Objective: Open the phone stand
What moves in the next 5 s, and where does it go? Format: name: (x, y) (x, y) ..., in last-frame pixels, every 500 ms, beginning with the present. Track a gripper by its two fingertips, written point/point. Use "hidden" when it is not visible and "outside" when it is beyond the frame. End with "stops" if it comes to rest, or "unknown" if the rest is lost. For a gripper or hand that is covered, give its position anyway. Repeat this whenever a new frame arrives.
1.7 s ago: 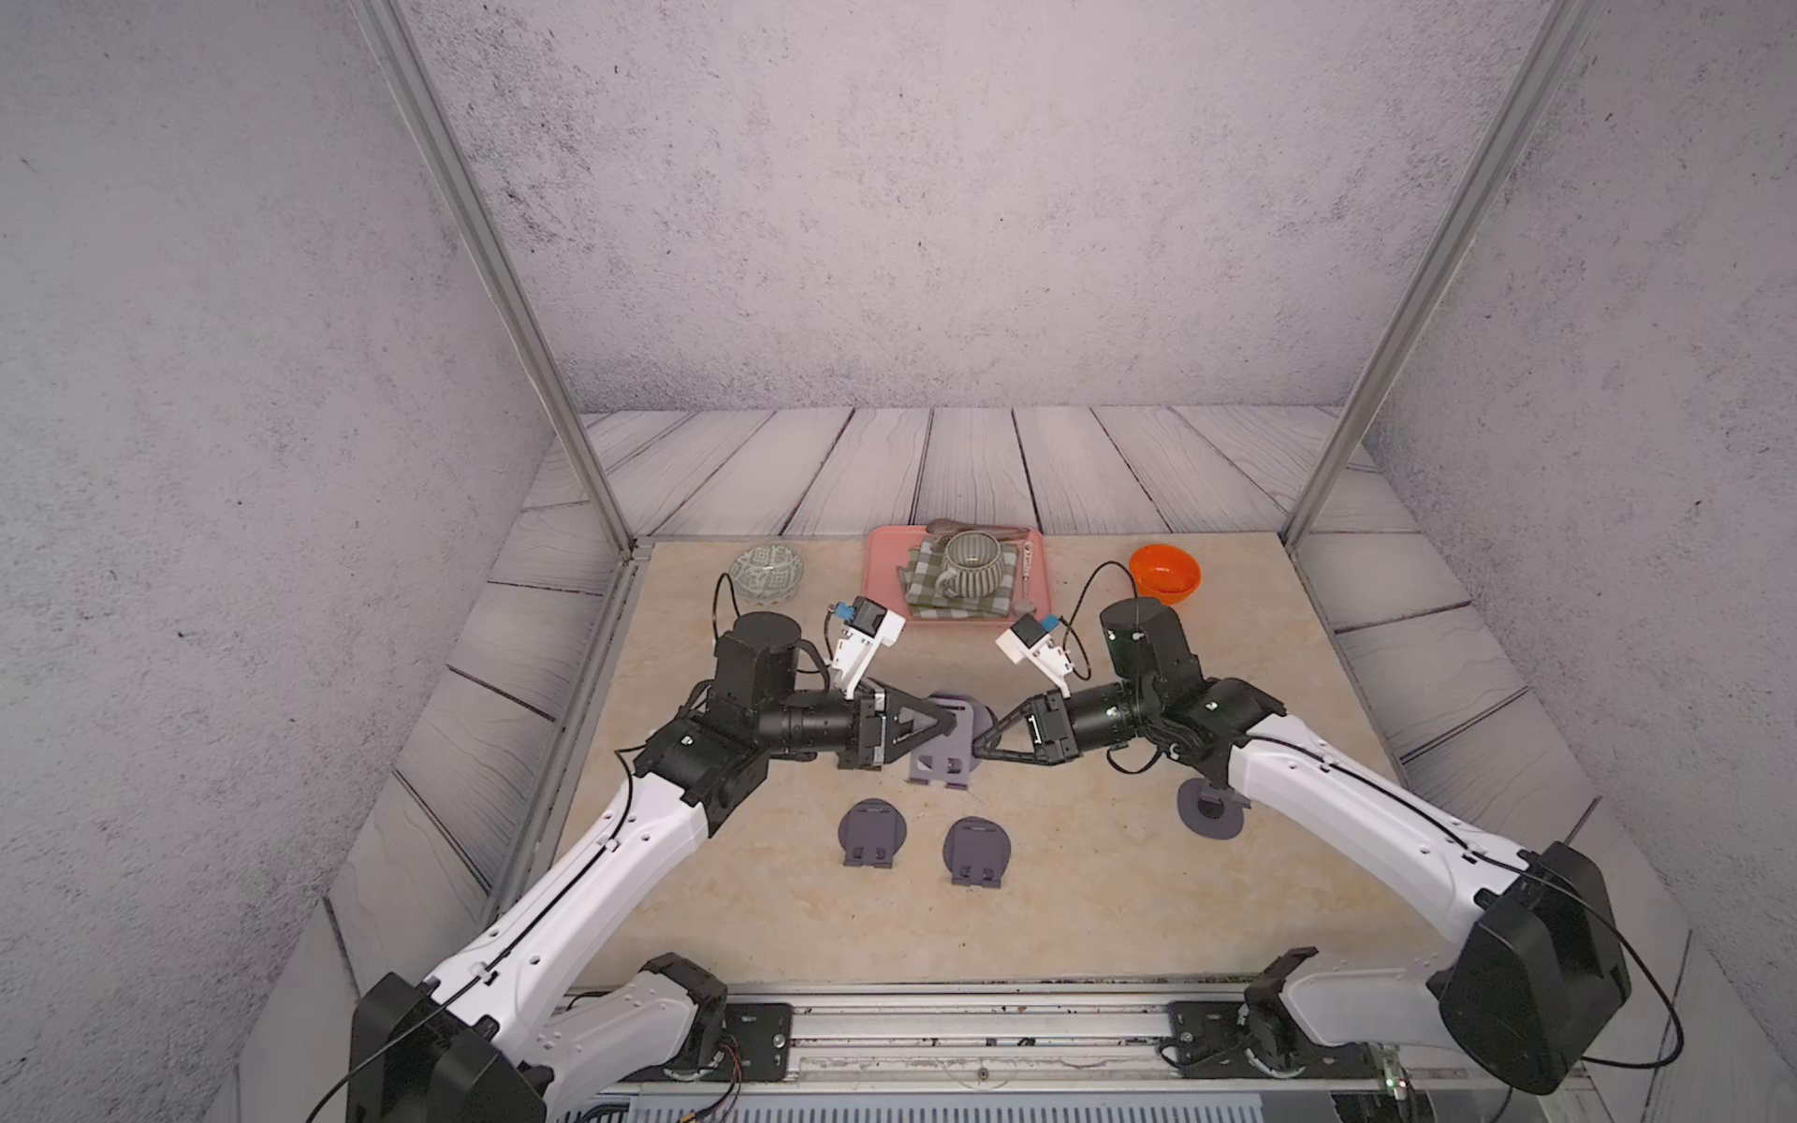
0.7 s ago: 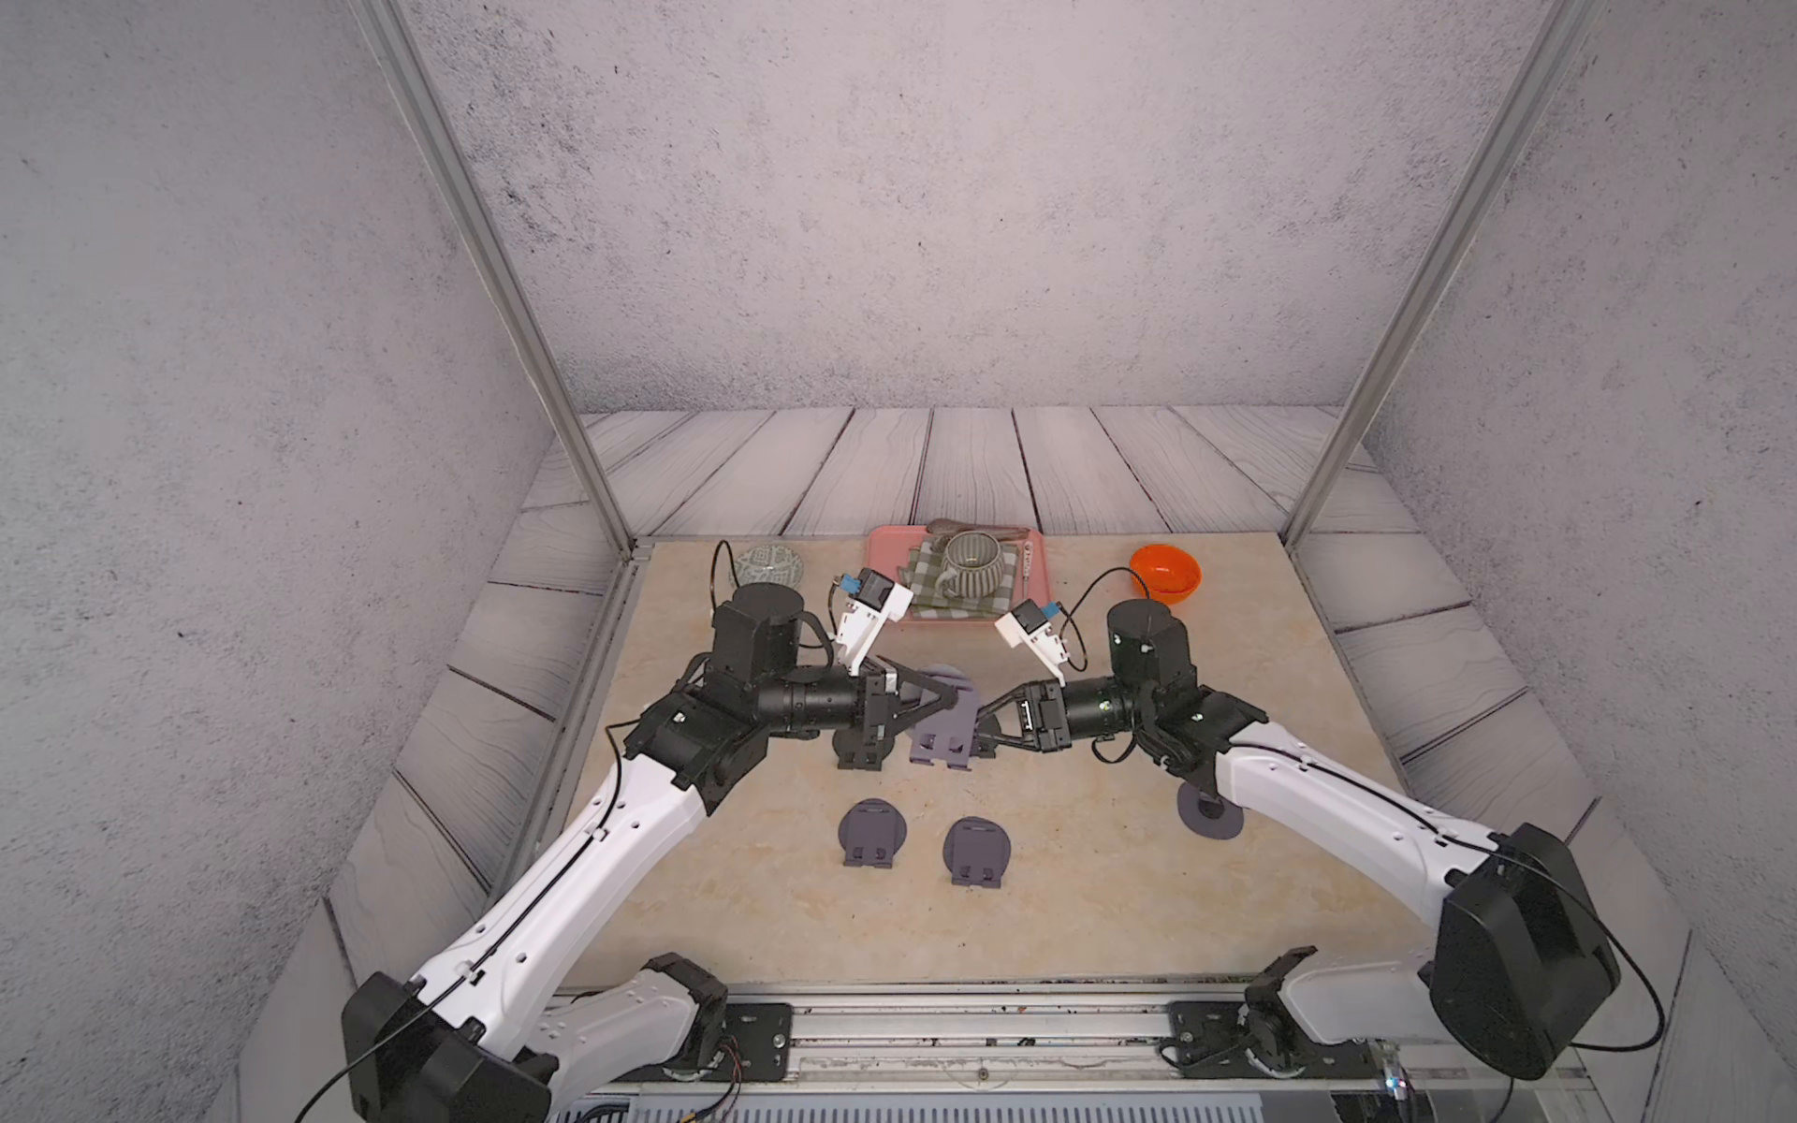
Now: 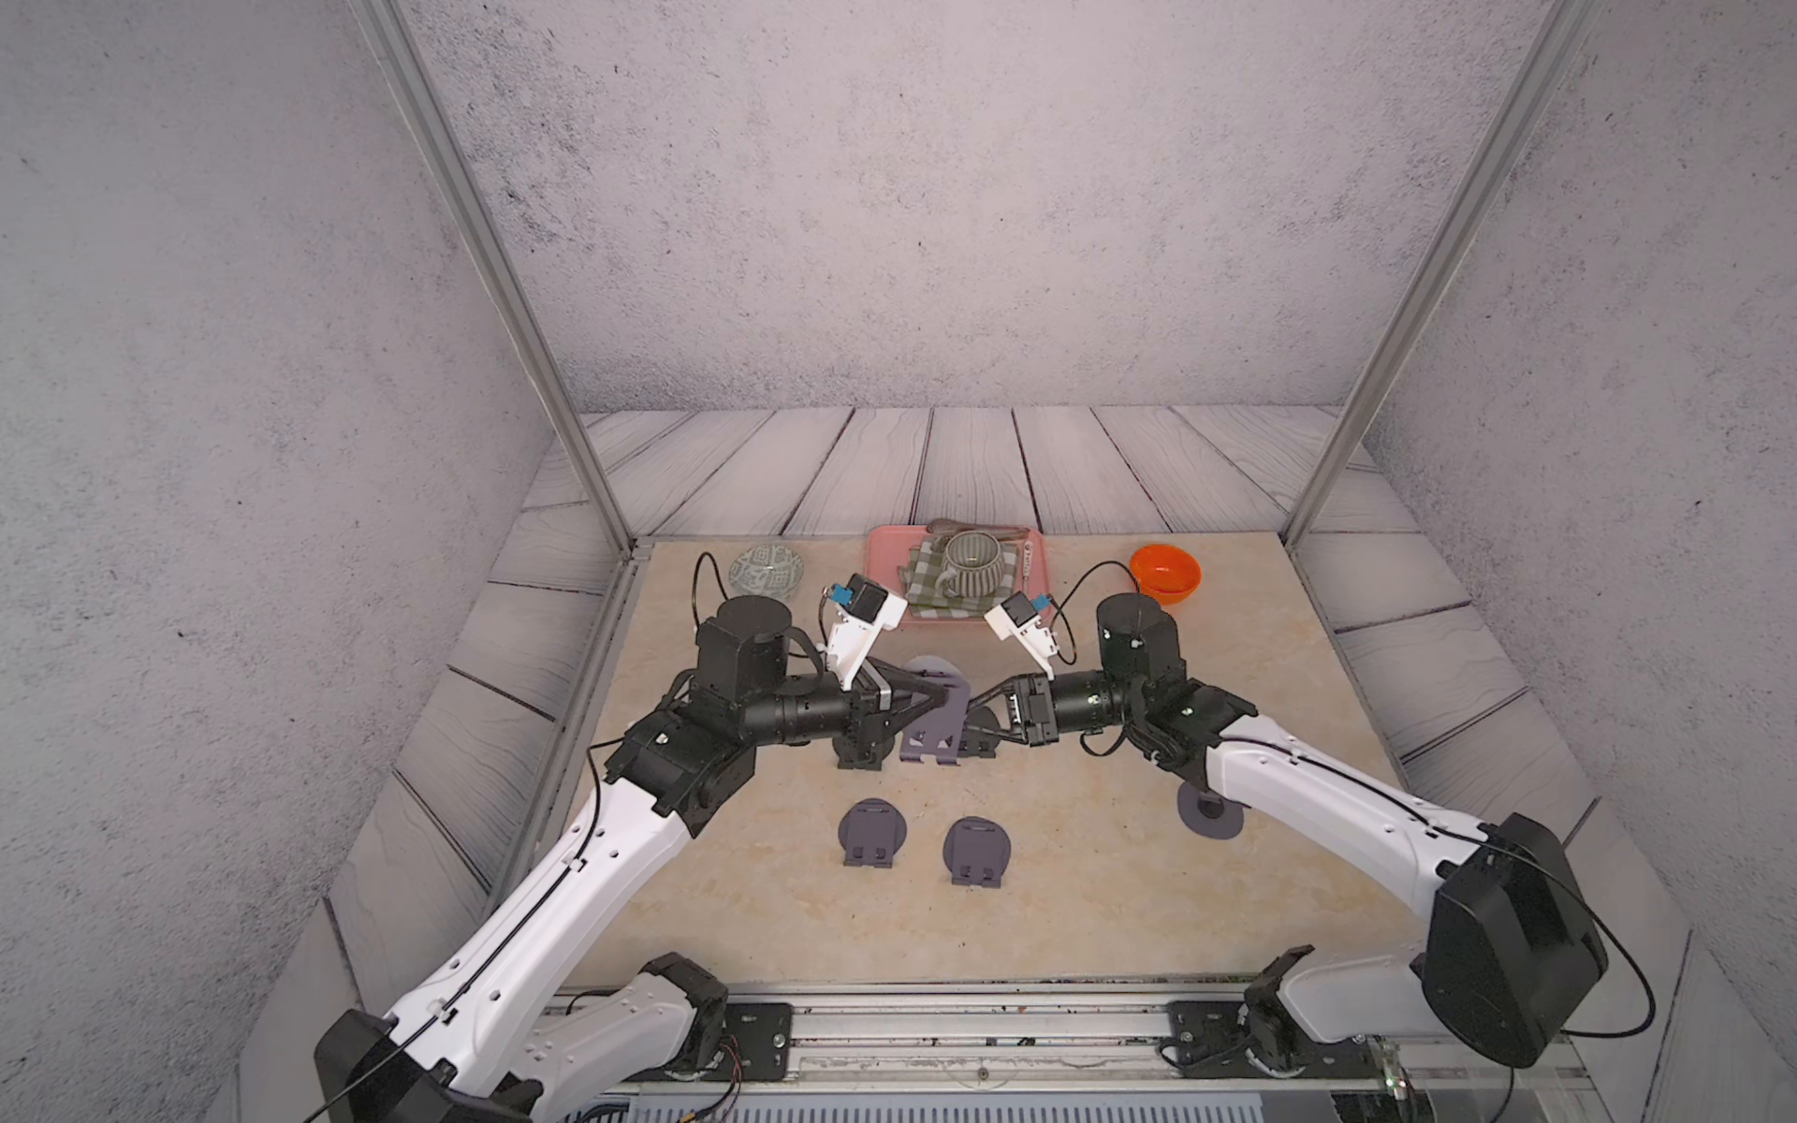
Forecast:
robot's left gripper: (940, 689)/(940, 689) (947, 677)/(947, 677) (950, 658)/(950, 658) (928, 647)/(946, 659) (934, 680)/(947, 693) (939, 699)/(945, 707) (944, 704)/(944, 704) (934, 672)/(934, 672) (936, 654)/(937, 654) (938, 609)/(939, 609) (936, 617)/(937, 618)

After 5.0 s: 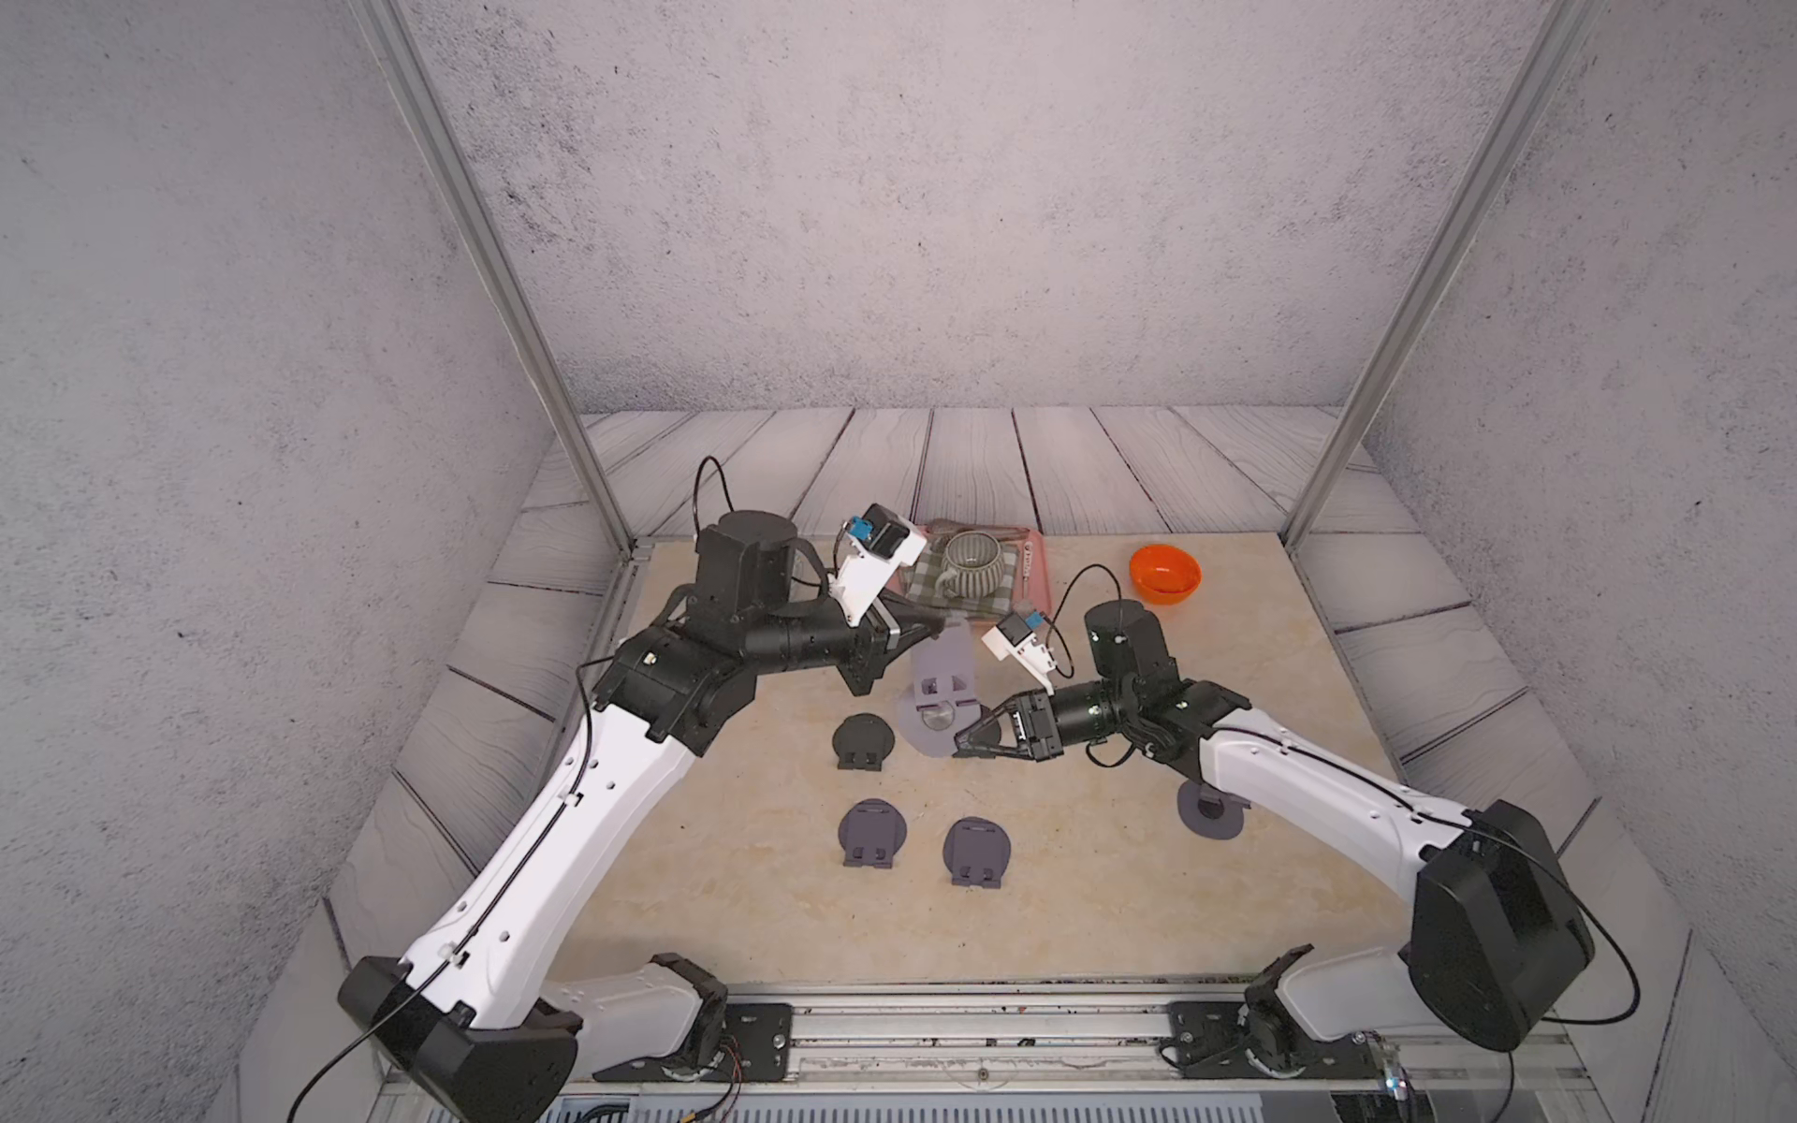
purple phone stand: (943, 688) (940, 711) (940, 726) (952, 725) (968, 725) (993, 722) (1034, 737) (1093, 704) (1141, 679) stops
robot's left gripper: (936, 617)/(937, 617) (930, 665)/(931, 666) (939, 681)/(940, 682) (952, 681)/(953, 682) (971, 683)/(972, 684) (1007, 683)/(1007, 683) (1053, 699)/(1053, 699) (1140, 621)/(1140, 621) (1161, 645)/(1161, 645) (1155, 639)/(1169, 652) (1063, 545)/(1086, 559)
robot's right gripper: (958, 748)/(958, 748) (950, 766)/(951, 766) (954, 766)/(954, 766) (962, 764)/(963, 764) (975, 762)/(976, 763) (1015, 730)/(1019, 735) (1111, 688)/(1120, 696) (1196, 663)/(1213, 673) (1198, 686)/(1217, 697) stops

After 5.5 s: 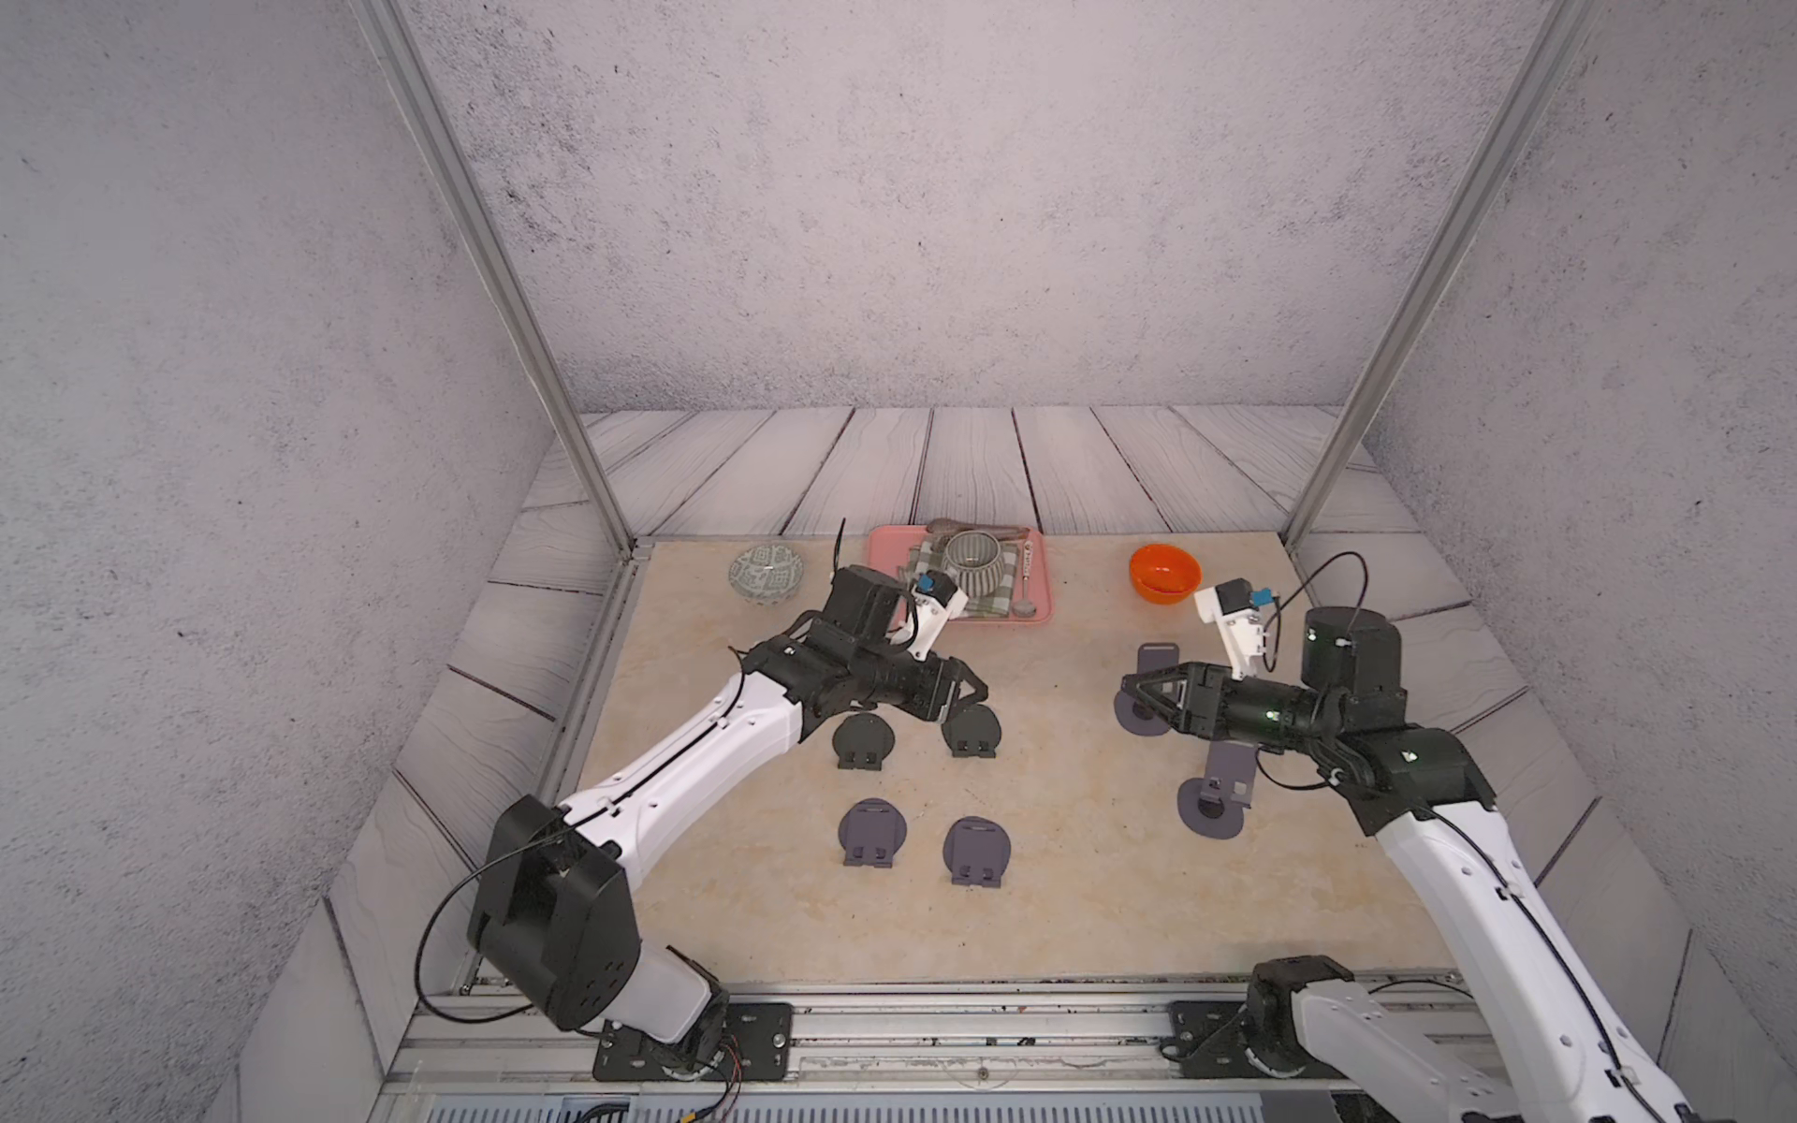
robot's left gripper: (957, 681)/(985, 692) (920, 701)/(951, 712) (893, 713)/(924, 719) (942, 763)/(966, 766) (949, 794)/(970, 798) (950, 820)/(973, 824) (965, 817)/(986, 821) (965, 813)/(986, 817) (958, 805)/(981, 807) (961, 724)/(984, 725) (954, 705)/(978, 704)
robot's right gripper: (1124, 682)/(1140, 683) (977, 665)/(991, 661) (1008, 680)/(1024, 672) (1022, 734)/(1038, 729) (1040, 748)/(1058, 743) (1036, 753)/(1054, 749) (1038, 758)/(1055, 753) (1037, 758)/(1055, 754) (1037, 758)/(1055, 754) (1038, 760)/(1056, 756) (1021, 742)/(1040, 738)

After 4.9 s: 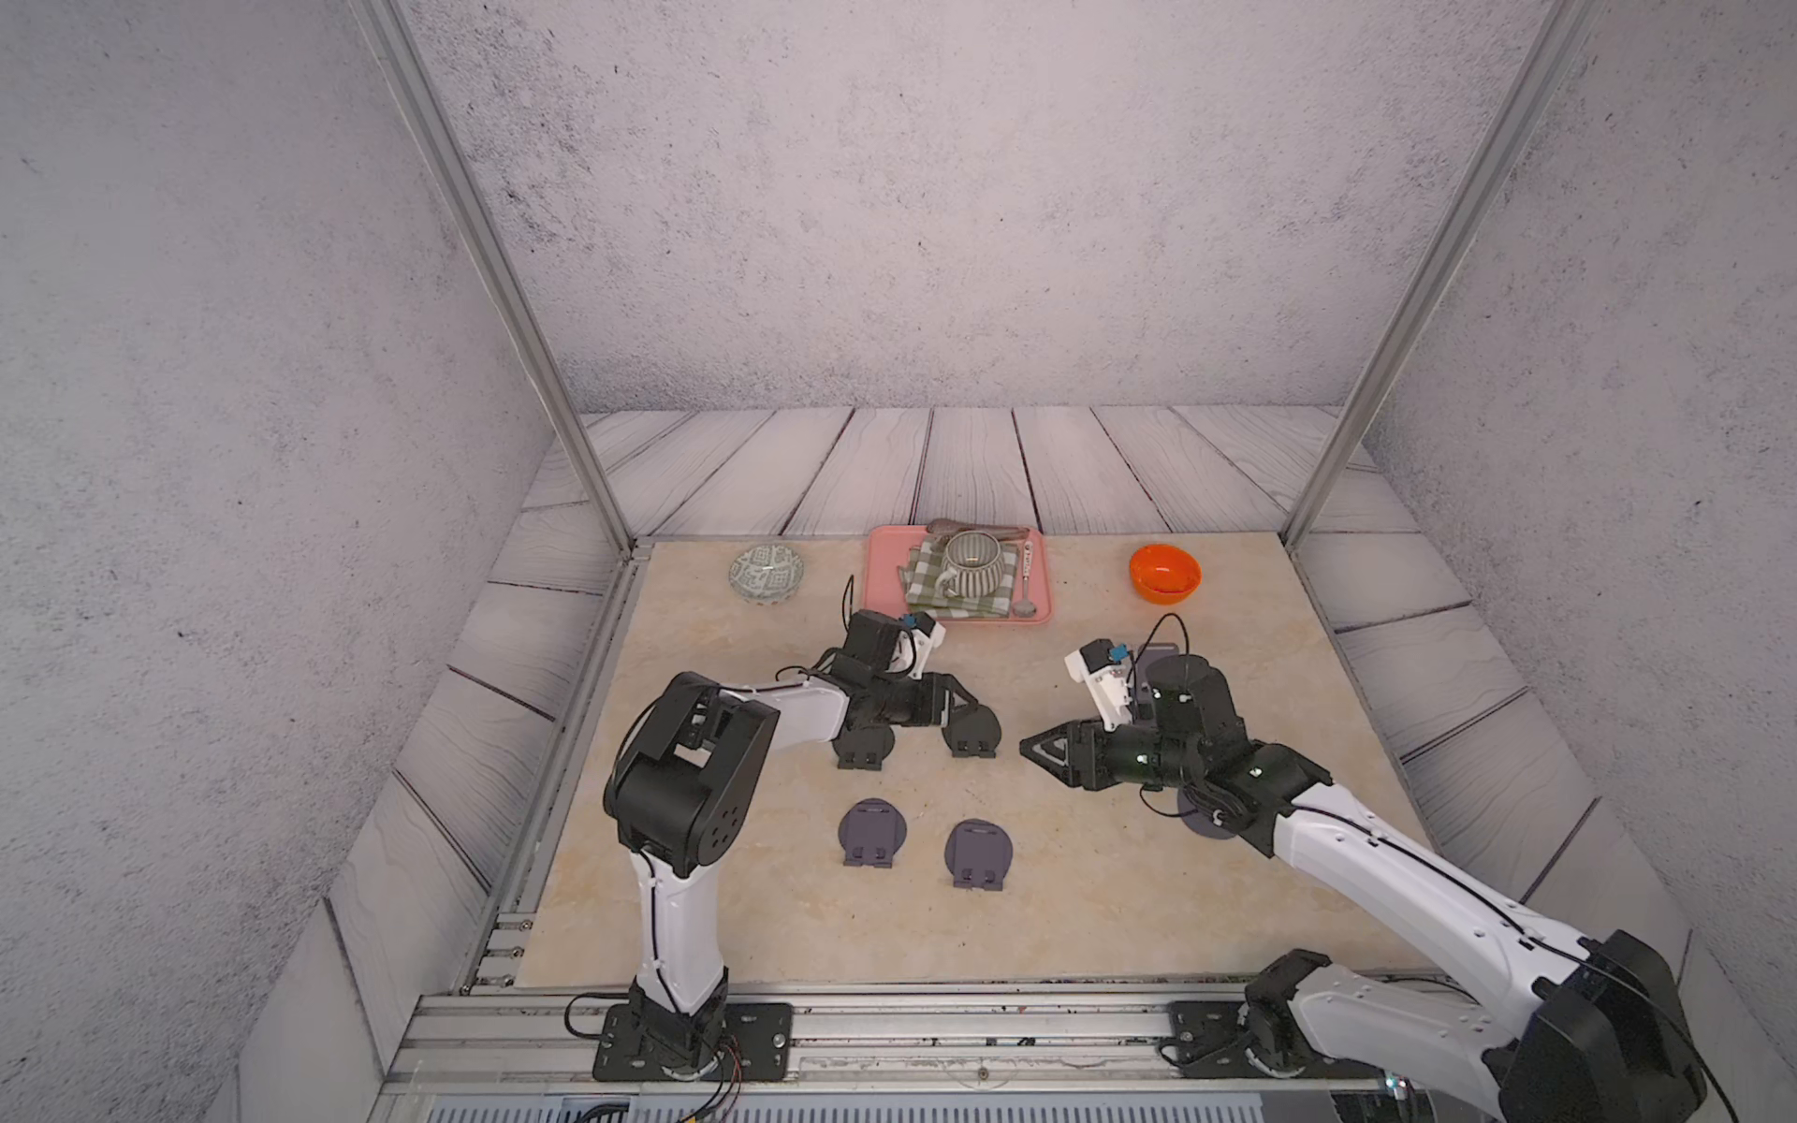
robot's left gripper: (954, 706)/(977, 705) (947, 702)/(969, 700) (957, 708)/(977, 705) (967, 711)/(976, 710) (979, 703)/(979, 703) (967, 684)/(967, 684) (943, 665)/(943, 665) (934, 676)/(934, 676) stops
robot's right gripper: (1023, 745)/(1041, 742) (1014, 739)/(1032, 737) (1009, 733)/(1027, 730) (1009, 732)/(1027, 730) (1010, 732)/(1028, 729) (1028, 734)/(1045, 730) (1038, 729)/(1050, 724) (1006, 735)/(1013, 731) (992, 731)/(999, 728) (976, 732)/(982, 730) (974, 726)/(980, 723)

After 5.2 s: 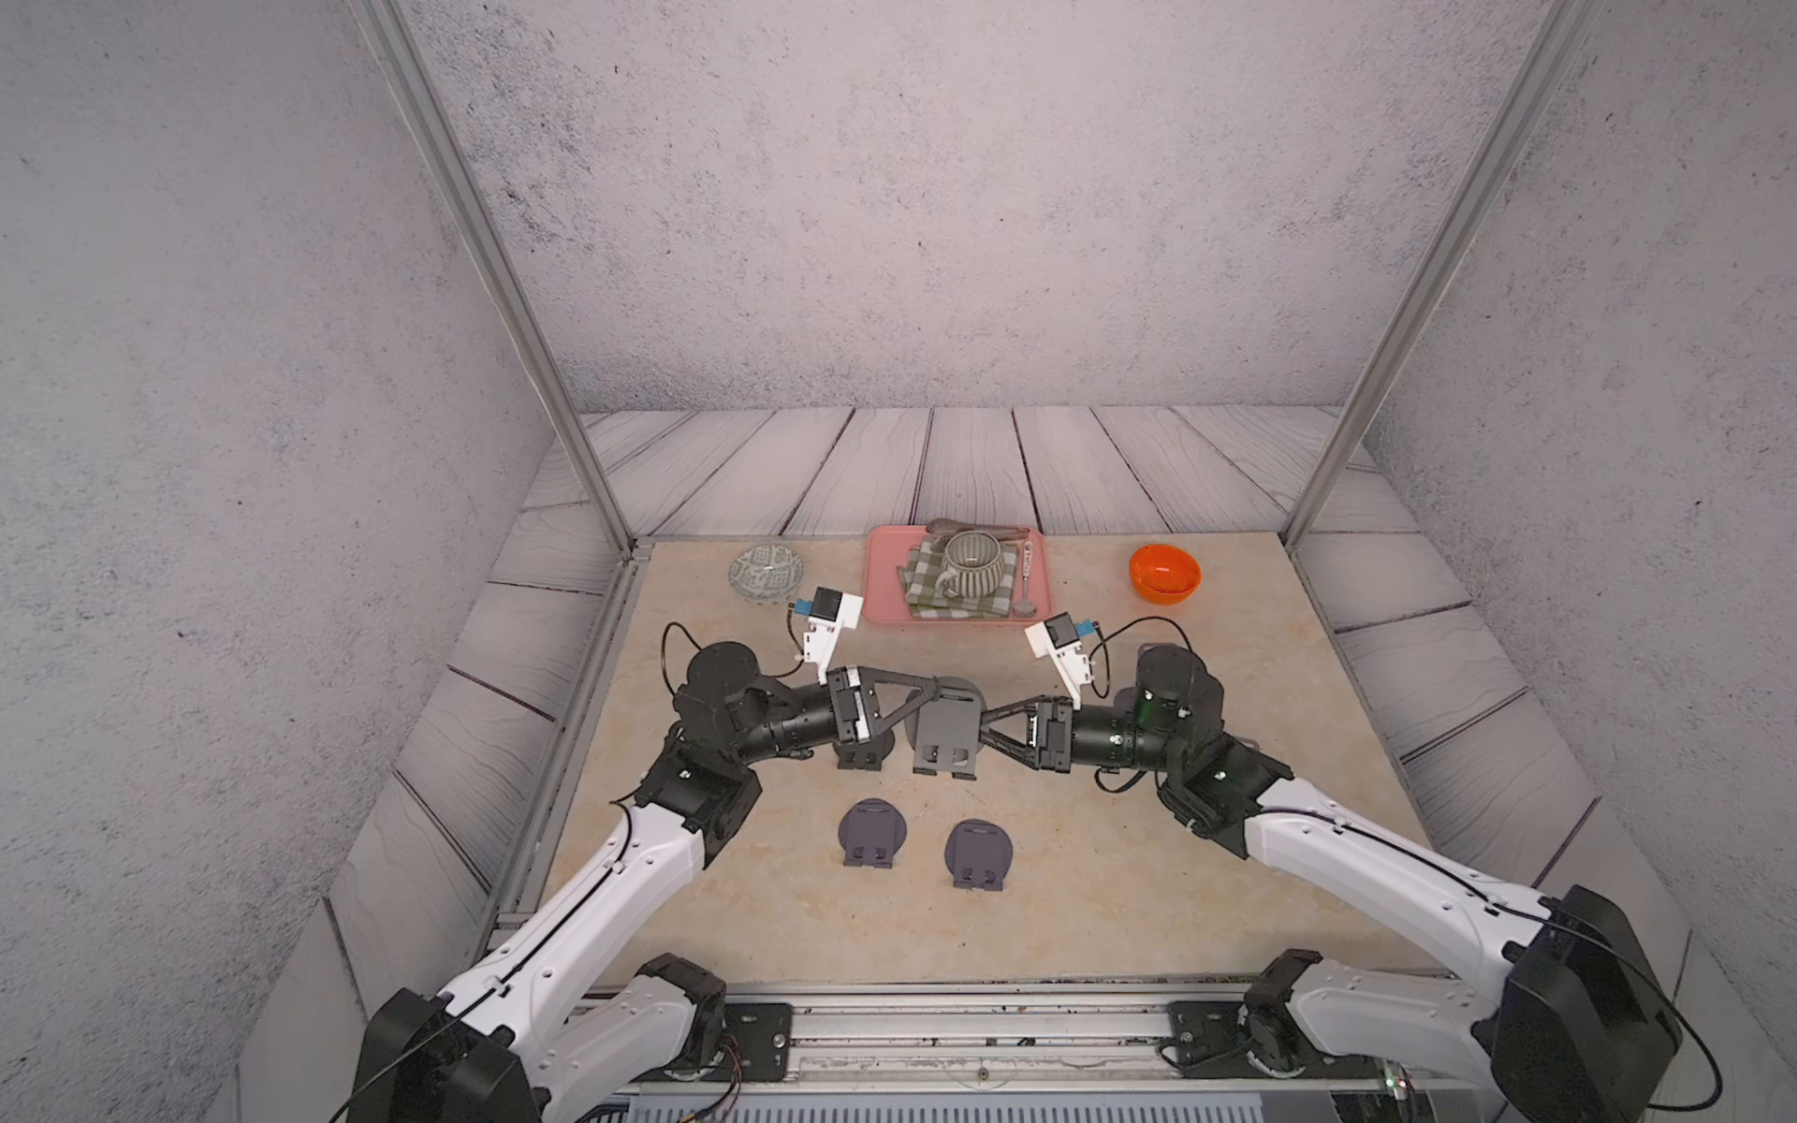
dark gray phone stand: (946, 727) (932, 724) (927, 722) (919, 703) (912, 684) (890, 696) (888, 762) stops
robot's left gripper: (936, 688)/(936, 688) (931, 680)/(931, 680) (929, 677)/(929, 677) (926, 648)/(926, 648) (917, 621)/(917, 621) (890, 641)/(890, 641) (834, 695)/(834, 695) (862, 693)/(881, 699) (889, 724)/(903, 731) (907, 732)/(915, 735) (914, 740)/(914, 740)
robot's right gripper: (967, 725)/(973, 722) (954, 722)/(954, 722) (944, 725)/(944, 725) (933, 711)/(933, 711) (932, 700)/(932, 700) (914, 713)/(914, 713) (906, 768)/(906, 768) (919, 770)/(919, 771) stops

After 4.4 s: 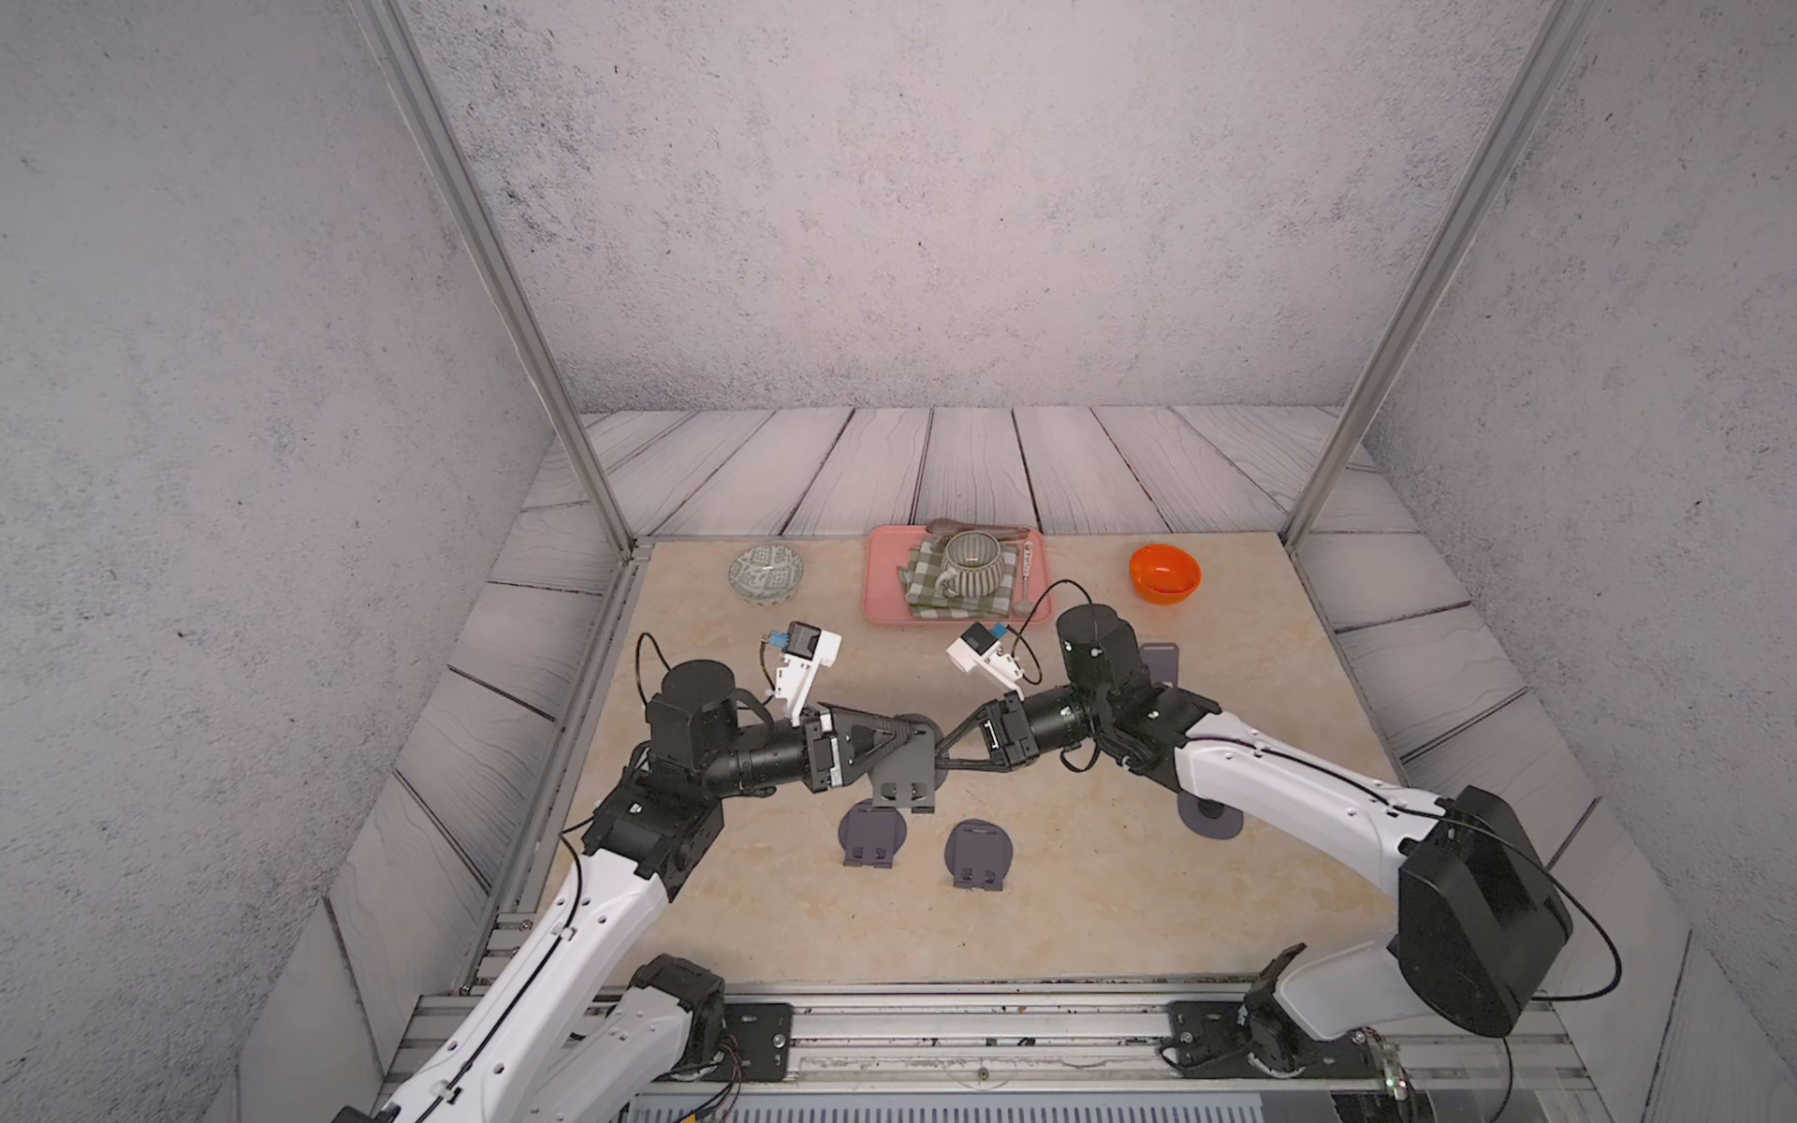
dark gray phone stand: (907, 764) (897, 770) (886, 750) (892, 747) (907, 759) (921, 772) (924, 770) (919, 781) (923, 788) stops
robot's left gripper: (899, 729)/(910, 733) (916, 740)/(916, 741) (898, 707)/(898, 707) (740, 636)/(740, 636) (885, 674)/(907, 674) (910, 714)/(925, 720) (916, 721)/(929, 725) (924, 733)/(931, 736) (924, 744)/(924, 744) stops

